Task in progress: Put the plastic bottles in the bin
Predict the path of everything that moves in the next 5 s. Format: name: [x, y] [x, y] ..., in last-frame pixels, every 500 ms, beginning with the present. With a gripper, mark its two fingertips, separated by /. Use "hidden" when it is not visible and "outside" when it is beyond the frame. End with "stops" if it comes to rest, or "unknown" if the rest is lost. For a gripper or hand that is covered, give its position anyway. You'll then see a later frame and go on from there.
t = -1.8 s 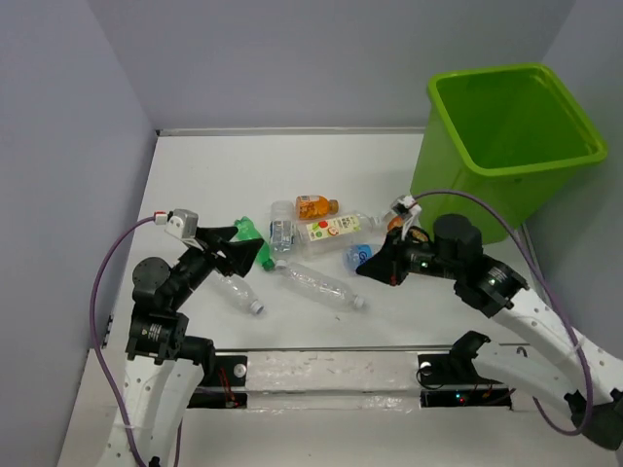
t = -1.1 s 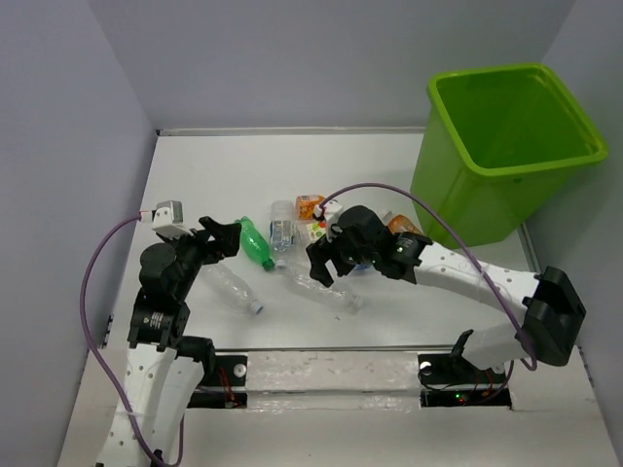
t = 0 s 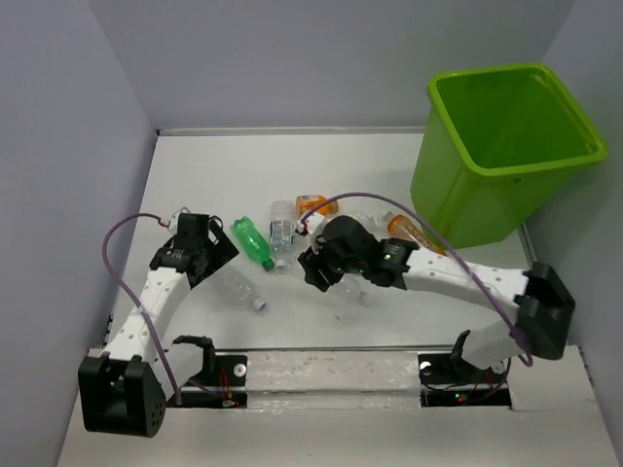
clear plastic bottle: [325, 280] [403, 147] hidden hidden hidden hidden hidden hidden hidden hidden hidden
clear plastic bottle: [235, 284] [230, 286] [233, 273] [262, 230] [332, 143] [418, 68] [472, 98] hidden hidden hidden hidden
robot's left gripper: [204, 273]/[231, 253] [210, 280]/[233, 263] [218, 274]/[235, 262] [209, 221]/[227, 209] [320, 126]/[339, 122] [397, 58]/[418, 50] [451, 89]/[470, 84] [433, 82]/[473, 84] [273, 188]/[310, 182] [225, 248]/[250, 227] [227, 247]/[250, 225]
robot's right gripper: [305, 278]/[317, 262] [413, 113]/[443, 104] [485, 49]/[524, 52] [470, 104]/[512, 99] [417, 227]/[433, 216] [409, 273]/[409, 273] [404, 284]/[404, 284] [406, 281]/[406, 281] [393, 271]/[396, 270] [358, 270]/[382, 261] [358, 262]/[381, 242]

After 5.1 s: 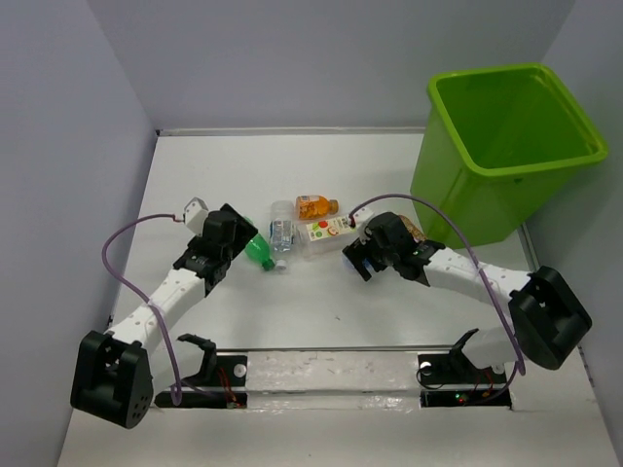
small bottle with blue label and cap: [371, 256] [369, 258] [358, 236] hidden hidden hidden hidden hidden hidden hidden hidden
green plastic bottle: [253, 243] [253, 243] [251, 247] [249, 243] [246, 232] [288, 192] [333, 193] [376, 178] [430, 118] [499, 83] hidden
robot's left gripper: [226, 247]/[249, 225] [229, 248]/[252, 226] [231, 248]/[252, 230] [234, 244]/[247, 232] [227, 234]/[240, 222] [259, 164]/[274, 155] [331, 180]/[347, 178] [346, 183]/[361, 184] [295, 186]/[326, 182] [258, 241]/[292, 233] [260, 249]/[292, 243]
robot's right gripper: [358, 264]/[380, 243] [349, 263]/[366, 243] [337, 275]/[350, 258] [413, 97]/[445, 88] [484, 77]/[532, 84] [421, 154]/[449, 139] [345, 223]/[357, 204] [338, 215]/[349, 204] [359, 178]/[378, 169] [482, 86]/[513, 94] [488, 100]/[534, 111]

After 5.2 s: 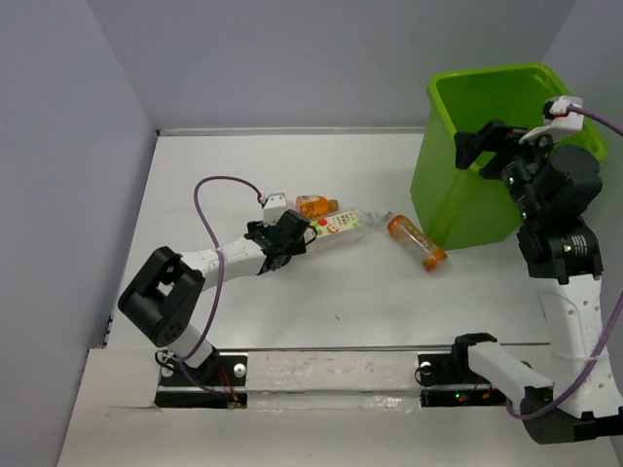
clear bottle with blue-white label: [281, 233] [274, 224] [271, 214] [290, 220] [349, 170] [438, 113] [488, 112] hidden hidden hidden hidden
large clear bottle with fruit label: [337, 230] [337, 230] [337, 230] [337, 230] [337, 230] [337, 230] [337, 230] [337, 230] [340, 234] [344, 244] [344, 250]
robot's left gripper: [263, 247]/[292, 242] [260, 243]/[282, 238] [260, 233]/[280, 230] [277, 239]/[295, 240] [280, 235]/[307, 238] [299, 234]/[329, 237] [316, 212]/[348, 224] [322, 212]/[347, 234] [325, 214]/[345, 233] [329, 230]/[352, 248] [333, 240]/[358, 257]
robot's right gripper: [458, 129]/[498, 134] [356, 203]/[384, 191] [302, 213]/[326, 207] [282, 209]/[304, 207] [300, 187]/[316, 186] [508, 43]/[537, 54] [478, 86]/[524, 95] [463, 137]/[504, 137] [451, 153]/[488, 151] [424, 193]/[451, 185] [420, 208]/[446, 198]

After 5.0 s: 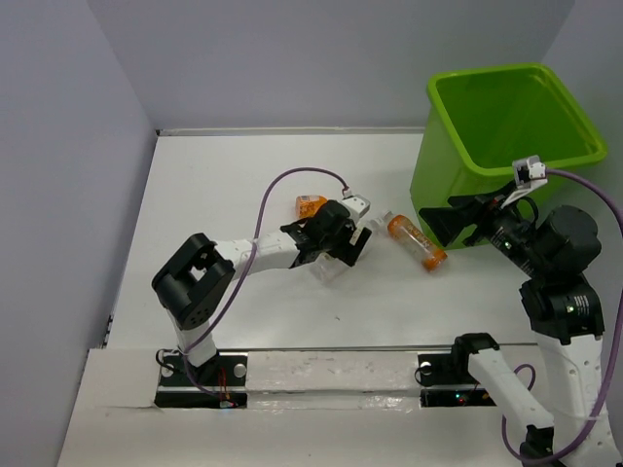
large clear bottle with fruit label: [346, 249] [329, 264] [361, 245] [363, 252] [370, 256] [386, 208] [444, 116] [504, 112] hidden hidden hidden
robot's left gripper: [332, 237]/[357, 255] [320, 253]/[342, 265] [344, 246]/[369, 262] [343, 249]/[370, 265] [351, 253]/[377, 272] [350, 239]/[379, 258] [313, 256]/[343, 268] [277, 270]/[309, 268] [266, 248]/[297, 237] [273, 232]/[300, 215] [283, 223]/[309, 206]
robot's right gripper: [421, 206]/[447, 196] [415, 226]/[438, 218] [392, 222]/[411, 222] [374, 223]/[396, 223] [380, 216]/[396, 217] [389, 187]/[401, 188] [540, 17]/[567, 24] [503, 48]/[559, 52] [369, 163]/[406, 143] [388, 228]/[419, 213] [387, 239]/[415, 227]

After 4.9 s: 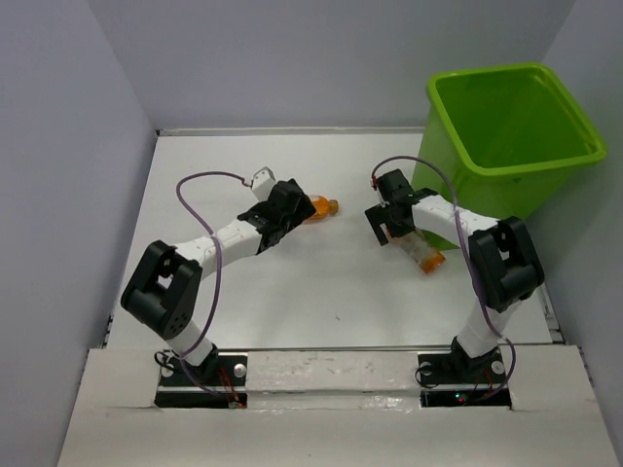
tall orange bottle with white cap: [415, 243] [405, 236] [426, 167] [520, 89] [481, 150] [496, 141] stops
short orange juice bottle: [315, 207] [315, 207] [315, 207] [315, 207] [316, 209] [316, 216] [325, 196] [368, 193] [391, 200] [419, 158] [496, 79]
robot's left gripper: [282, 223]/[308, 206] [288, 224]/[312, 207] [292, 212]/[317, 197] [308, 169]/[337, 175] [316, 192]/[337, 211] [308, 209]/[327, 228] [310, 215]/[327, 227] [366, 191]/[378, 212] [386, 217]/[396, 239] [348, 202]/[370, 232] [250, 234]/[284, 243]
robot's right gripper: [388, 239]/[416, 225] [376, 244]/[393, 236] [397, 138]/[423, 130] [513, 51]/[561, 64] [503, 81]/[551, 93] [451, 135]/[487, 139] [436, 176]/[465, 173] [398, 198]/[415, 192] [376, 201]/[383, 197] [416, 134]/[432, 131] [521, 60]/[549, 67]

